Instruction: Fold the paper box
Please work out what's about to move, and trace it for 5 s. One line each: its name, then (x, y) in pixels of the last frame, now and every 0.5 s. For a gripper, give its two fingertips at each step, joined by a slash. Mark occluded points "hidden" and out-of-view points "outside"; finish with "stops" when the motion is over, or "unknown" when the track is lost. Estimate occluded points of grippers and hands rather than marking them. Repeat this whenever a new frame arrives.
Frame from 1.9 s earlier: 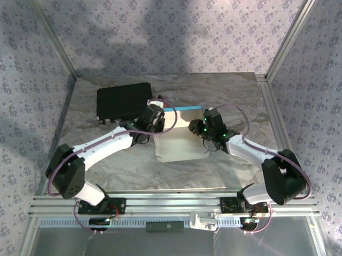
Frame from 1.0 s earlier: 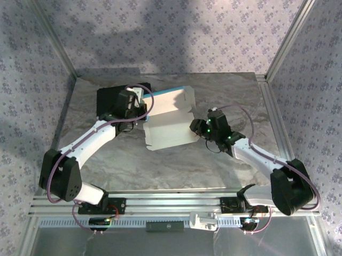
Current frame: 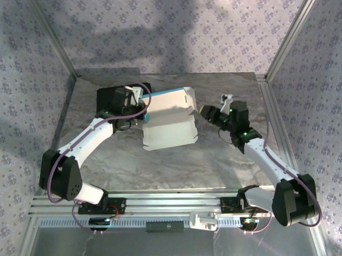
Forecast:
blue and white paper box: (169, 117) (170, 118) (170, 118) (170, 119) (169, 119) (169, 120) (169, 121) (171, 121) (173, 122) (175, 122) (178, 123)
robot's left gripper: (144, 108)/(145, 108) (152, 108)/(153, 108) (154, 107)/(154, 107) (154, 107)/(154, 107) (153, 107)/(153, 107) (152, 108)/(153, 108) (152, 109)/(152, 109) (151, 111)/(152, 111) (153, 112)/(154, 113) (154, 111)/(155, 111) (157, 113)/(157, 113)
robot's right gripper: (201, 109)/(205, 111) (203, 104)/(205, 104) (200, 108)/(202, 107) (193, 108)/(196, 108) (190, 110)/(194, 108) (188, 112)/(193, 109) (187, 112)/(192, 110) (191, 112)/(191, 112) (190, 112)/(193, 111) (193, 108)/(193, 108) (196, 112)/(196, 112)

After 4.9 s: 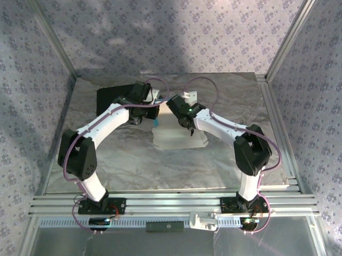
blue and white paper box: (177, 123) (179, 123) (180, 122) (181, 122) (182, 122) (182, 124) (180, 129) (180, 132) (179, 131) (178, 130) (176, 129)
robot's left gripper: (157, 113)/(157, 113) (157, 112)/(158, 113) (157, 113)/(158, 113) (159, 113)/(159, 113) (160, 113)/(160, 113) (160, 112)/(160, 112) (160, 117)/(161, 117) (162, 123)/(163, 123) (161, 120)/(161, 120) (160, 120)/(161, 120) (156, 123)/(160, 123)
robot's right gripper: (196, 111)/(196, 111) (196, 110)/(197, 110) (193, 110)/(198, 110) (196, 112)/(201, 112) (199, 111)/(200, 111) (201, 113)/(201, 113) (200, 118)/(201, 118) (200, 124)/(201, 124) (198, 122)/(199, 122) stops

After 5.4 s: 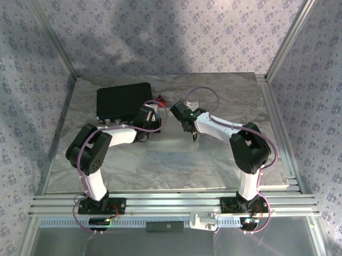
blue and white paper box: (175, 129) (174, 130) (174, 132) (174, 133) (172, 132) (172, 131) (173, 132) (174, 133) (175, 134) (177, 135) (178, 137)
robot's left gripper: (158, 123)/(159, 123) (157, 122)/(157, 122) (151, 124)/(159, 124) (149, 122)/(156, 122) (152, 123)/(154, 123) (153, 122)/(153, 122) (143, 123)/(155, 121) (137, 143)/(148, 137) (147, 163)/(156, 150) (163, 162)/(167, 154) (167, 161)/(169, 158)
robot's right gripper: (196, 123)/(196, 123) (195, 122)/(196, 122) (193, 123)/(194, 123) (193, 123)/(194, 123) (192, 123)/(193, 122) (192, 123)/(192, 123) (193, 124)/(193, 124) (194, 126)/(195, 126) (196, 129)/(197, 129) (198, 131)/(199, 131) (202, 134)/(203, 134)

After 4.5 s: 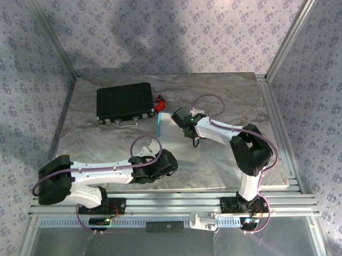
blue and white paper box: (177, 135) (178, 137) (176, 138) (168, 131) (168, 134) stops
robot's left gripper: (163, 162)/(167, 154) (167, 161)/(169, 158) (163, 156)/(164, 156) (153, 146)/(153, 146) (147, 126)/(147, 126) (161, 120)/(161, 120) (174, 114)/(175, 120) (143, 108)/(155, 116) (131, 129)/(142, 132) (139, 127)/(146, 129) (146, 127)/(146, 127)
robot's right gripper: (198, 131)/(199, 131) (202, 134)/(203, 134) (199, 137)/(205, 139) (193, 126)/(205, 129) (203, 131)/(213, 134) (211, 135)/(220, 139) (213, 138)/(222, 142) (205, 134)/(214, 135) (191, 126)/(200, 123) (188, 125)/(195, 122) (190, 125)/(191, 124)

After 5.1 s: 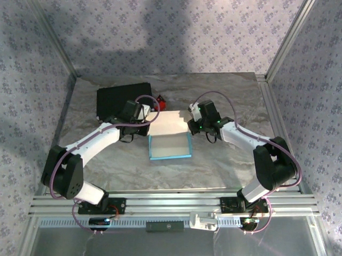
blue and white paper box: (169, 135) (169, 134) (168, 133) (169, 134) (170, 136) (167, 135) (166, 130) (168, 127) stops
robot's left gripper: (146, 127)/(147, 127) (147, 125)/(147, 125) (150, 119)/(150, 119) (150, 122)/(150, 122) (152, 127)/(152, 127) (152, 141)/(152, 141) (128, 114)/(138, 114) (139, 114)/(147, 117) (145, 107)/(152, 111) (150, 106)/(154, 108) (153, 108)/(153, 108)
robot's right gripper: (190, 124)/(190, 124) (189, 124)/(189, 124) (190, 122)/(190, 122) (189, 125)/(190, 125) (190, 128)/(190, 128) (187, 131)/(187, 131) (190, 129)/(190, 129) (193, 126)/(193, 126) (190, 128)/(190, 128) (190, 127)/(190, 127) (191, 125)/(191, 125)

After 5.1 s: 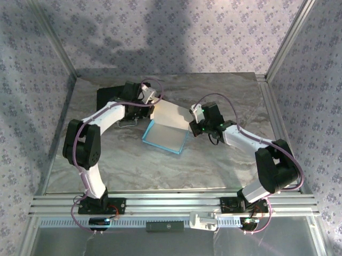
blue and white paper box: (168, 126) (164, 125) (165, 132) (167, 138) (170, 141) (174, 142) (177, 139) (176, 133) (173, 131) (175, 131) (176, 131)
robot's left gripper: (153, 109)/(153, 109) (147, 110)/(147, 110) (145, 120)/(145, 120) (147, 127)/(147, 127) (149, 131)/(149, 131) (152, 134)/(152, 134) (153, 135)/(153, 135) (153, 134)/(153, 134) (149, 126)/(149, 126) (152, 126)/(152, 126) (153, 125)/(153, 125)
robot's right gripper: (191, 124)/(191, 124) (186, 120)/(186, 120) (184, 122)/(185, 122) (186, 126)/(186, 126) (188, 127)/(188, 127) (191, 129)/(193, 128) (193, 130)/(203, 129) (220, 93)/(231, 102) (191, 102)/(199, 109) (192, 105)/(199, 111) (187, 106)/(192, 113)

